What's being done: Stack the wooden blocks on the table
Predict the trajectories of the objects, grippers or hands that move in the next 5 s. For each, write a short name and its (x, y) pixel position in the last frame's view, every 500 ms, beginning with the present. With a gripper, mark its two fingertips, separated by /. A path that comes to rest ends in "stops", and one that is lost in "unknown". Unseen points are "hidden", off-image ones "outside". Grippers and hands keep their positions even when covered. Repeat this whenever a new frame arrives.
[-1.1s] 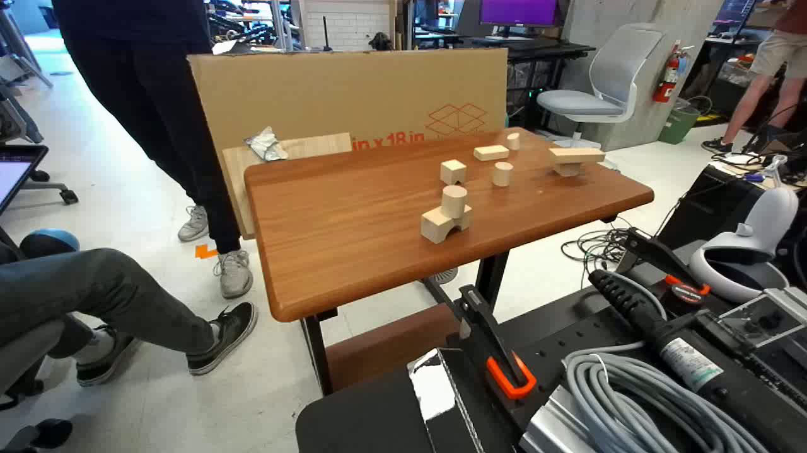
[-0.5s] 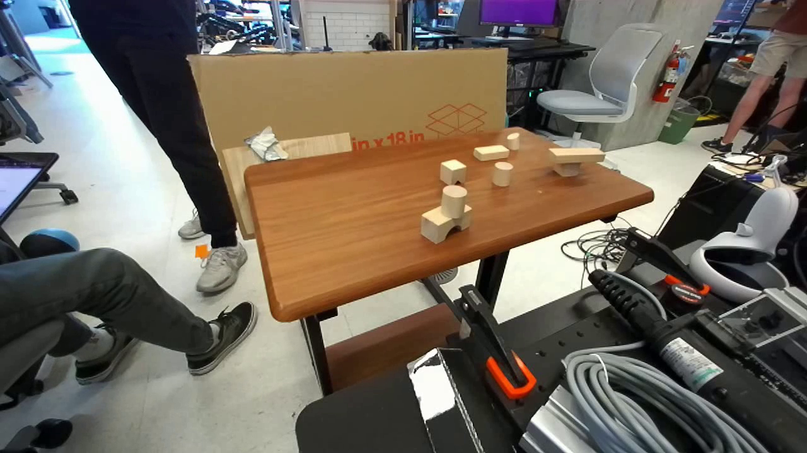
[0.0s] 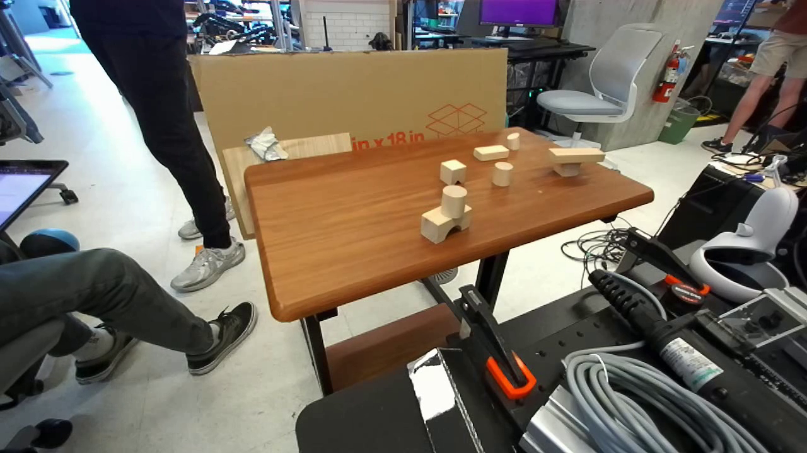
wooden cube block: (453, 172) (453, 172) (453, 172) (453, 172) (453, 172) (453, 172) (454, 172) (469, 150) (499, 114) (563, 91) (601, 108)
gripper: outside outside (584, 51)/(526, 48) (532, 102)/(480, 104) (512, 135)/(468, 145) (492, 156)/(452, 171) (475, 166)/(450, 176) (469, 167)/(456, 174) (511, 110)/(496, 113) (578, 92)/(560, 92) (617, 112)/(598, 111)

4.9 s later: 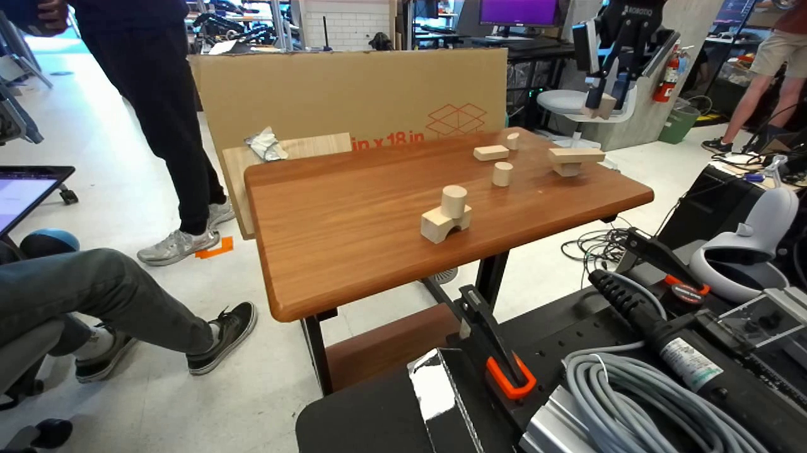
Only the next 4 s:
wooden cube block: (600, 107) (606, 114) (612, 121) (607, 132) (593, 132) (585, 133) (585, 140) stops
gripper: (614, 110)/(595, 109) (622, 124)/(602, 124) (627, 125)/(607, 124) (622, 136)/(603, 136) (606, 135)/(588, 135) (598, 136)/(580, 136) (598, 143)/(580, 144) (607, 129)/(565, 131) (642, 38)/(586, 35)

